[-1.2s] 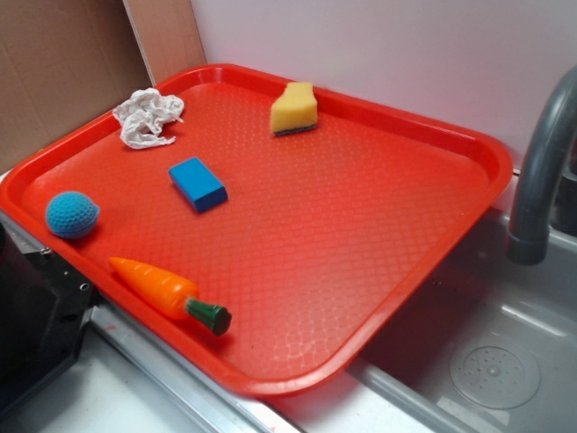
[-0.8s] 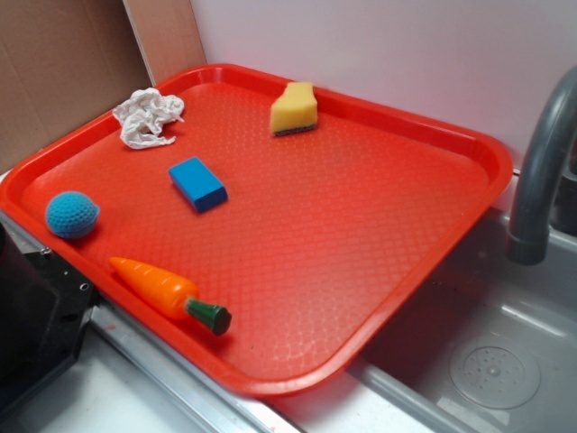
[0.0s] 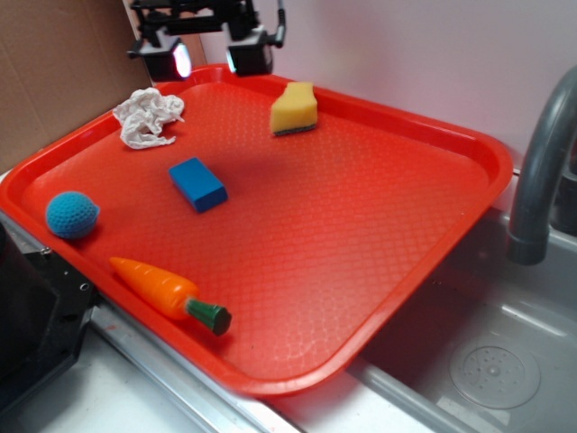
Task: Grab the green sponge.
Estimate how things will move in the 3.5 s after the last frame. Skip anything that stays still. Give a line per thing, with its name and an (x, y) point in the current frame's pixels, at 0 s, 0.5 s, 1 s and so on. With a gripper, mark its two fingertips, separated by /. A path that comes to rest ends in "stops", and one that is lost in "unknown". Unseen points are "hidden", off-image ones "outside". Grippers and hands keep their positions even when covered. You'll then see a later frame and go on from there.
yellow sponge with green scouring pad: (294, 109) (294, 109) (294, 109) (294, 108) (268, 77) (217, 27) (117, 14) (41, 18)
robot's right gripper: (185, 78)/(251, 71) (241, 91)/(299, 87) (266, 93)/(319, 95) (267, 93)/(319, 95) (283, 126)/(321, 129) (224, 50)/(254, 49) (117, 1)/(142, 3) (48, 46)/(66, 54)

